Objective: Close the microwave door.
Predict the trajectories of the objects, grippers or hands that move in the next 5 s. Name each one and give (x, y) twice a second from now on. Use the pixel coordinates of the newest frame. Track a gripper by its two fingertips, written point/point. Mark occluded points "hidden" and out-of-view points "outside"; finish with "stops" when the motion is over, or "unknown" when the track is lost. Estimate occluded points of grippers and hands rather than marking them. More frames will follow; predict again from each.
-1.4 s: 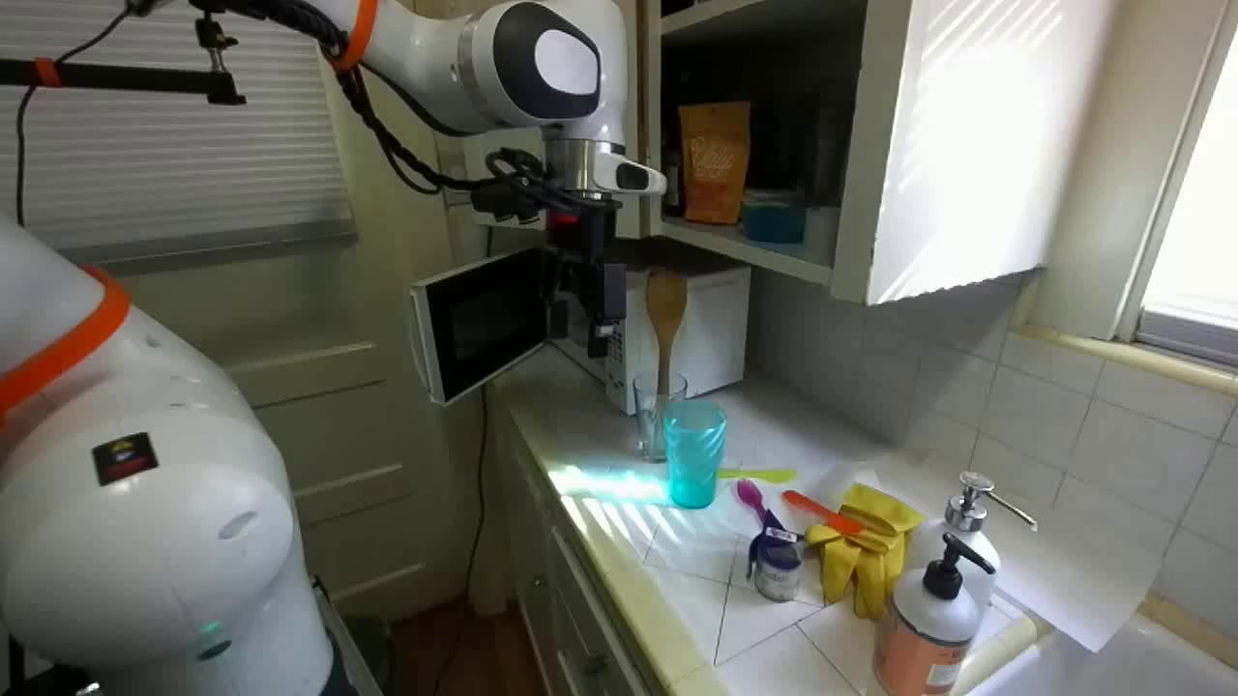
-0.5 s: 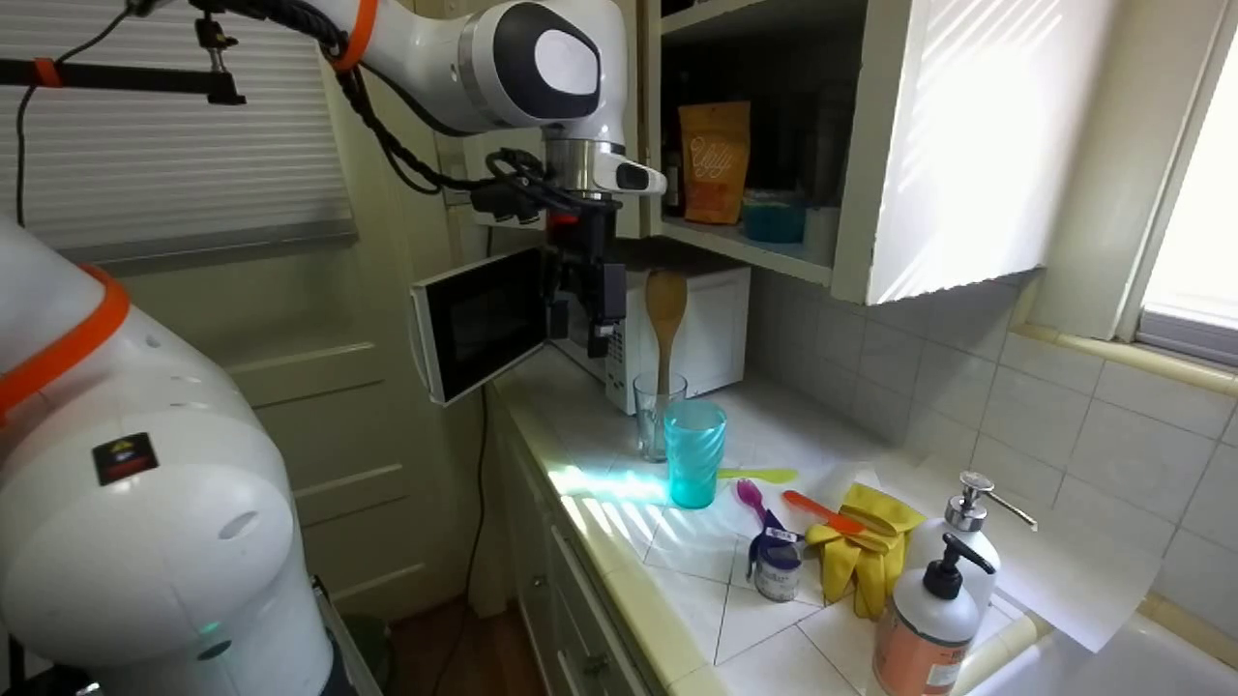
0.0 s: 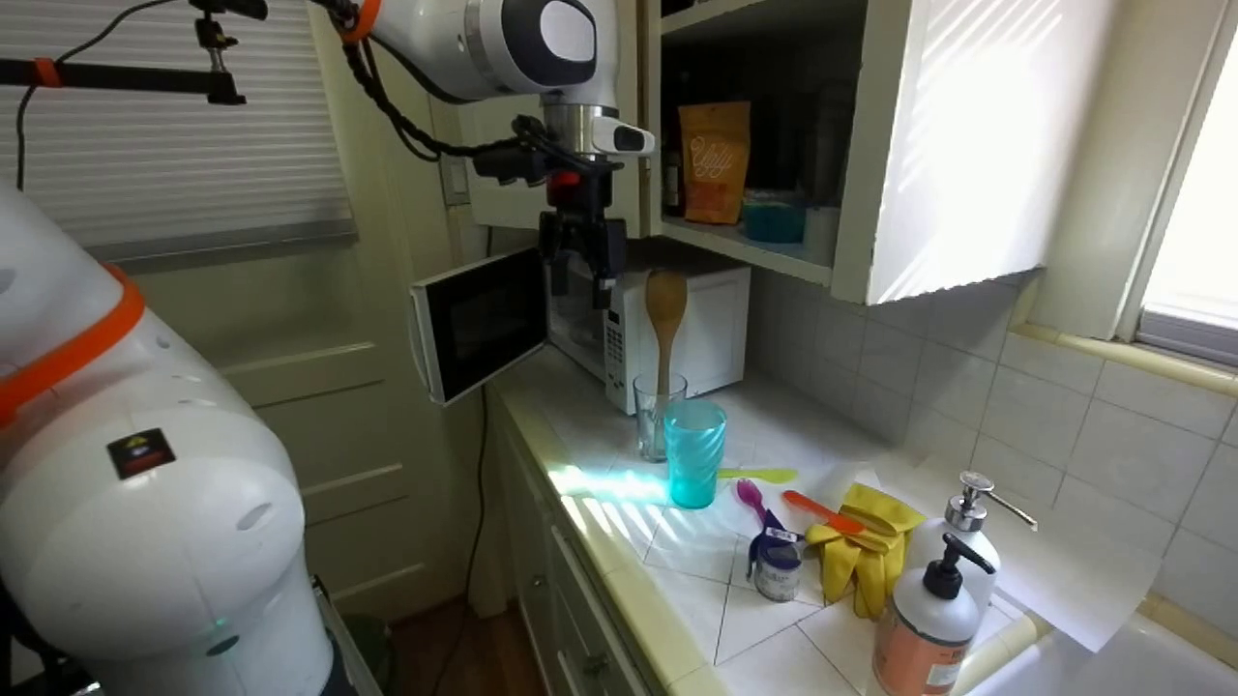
gripper: (603, 309)/(563, 298) (570, 267)/(523, 257) (538, 244)/(486, 239) (539, 243)/(487, 239) (533, 250)/(489, 253) (492, 245)/(479, 247) (466, 241)/(466, 241) (457, 243)/(457, 243) (420, 253)/(420, 253) (416, 277)/(416, 277) (416, 286)/(415, 286)

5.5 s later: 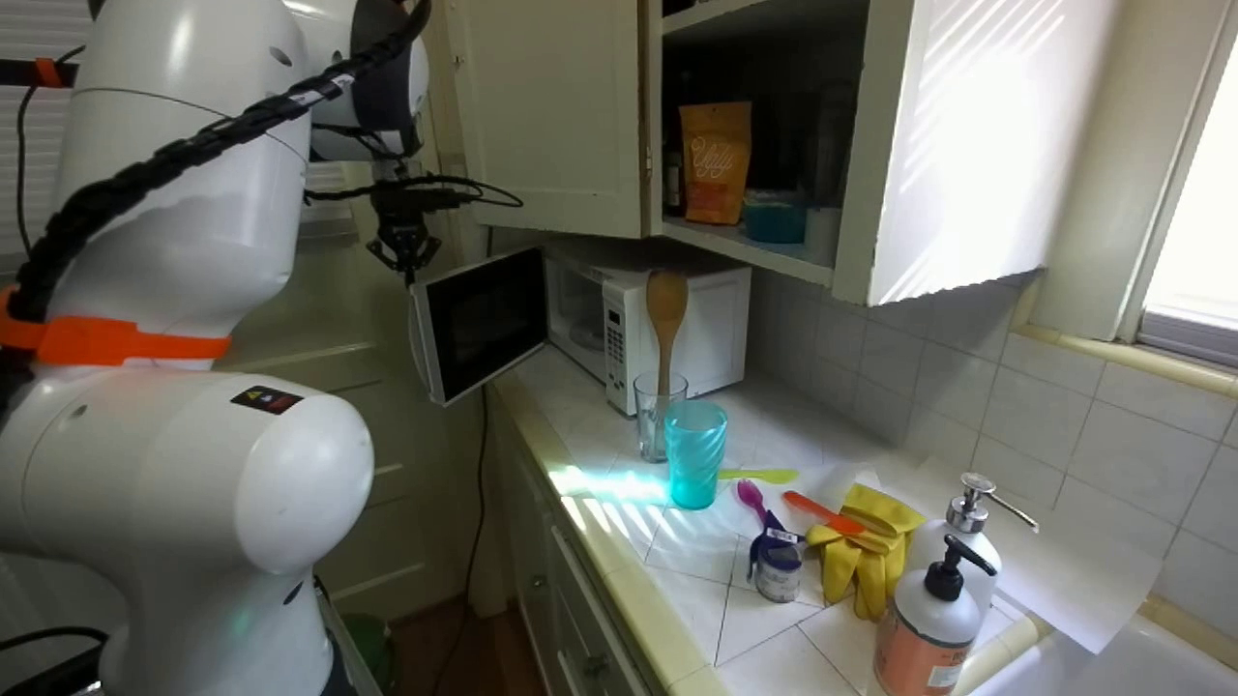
white microwave door: (484, 321) (487, 323) (499, 325) (510, 326) (519, 327) (529, 327) (547, 327) (562, 327) (565, 327) stops
gripper: (414, 290)/(413, 290) (423, 299)/(422, 299) (441, 314)/(440, 314) (477, 321)/(477, 321) (480, 319)/(479, 319) (503, 319)/(502, 319) (538, 308)/(537, 308) (558, 304)/(557, 304) (569, 301)/(568, 301) (587, 300)/(586, 300) (596, 296)/(596, 296)

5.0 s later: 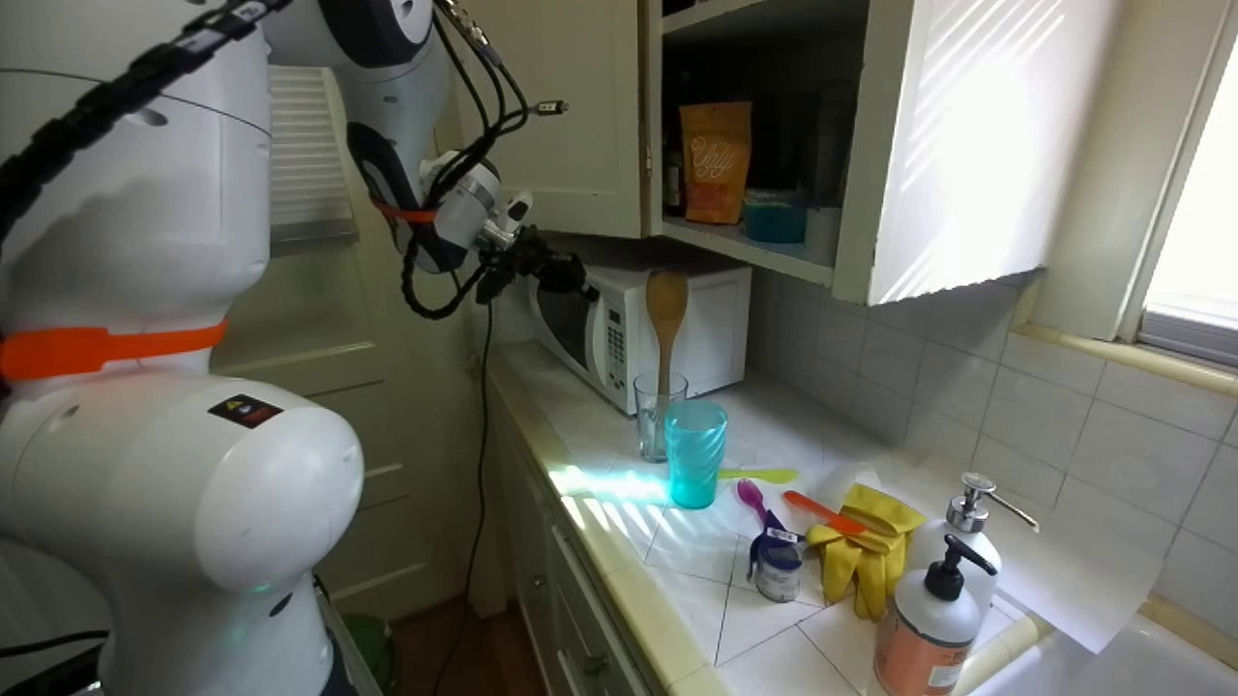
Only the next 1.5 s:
gripper: (596, 296)/(596, 296) (596, 295)/(596, 296) (557, 283)/(556, 283) (479, 293)/(460, 289)

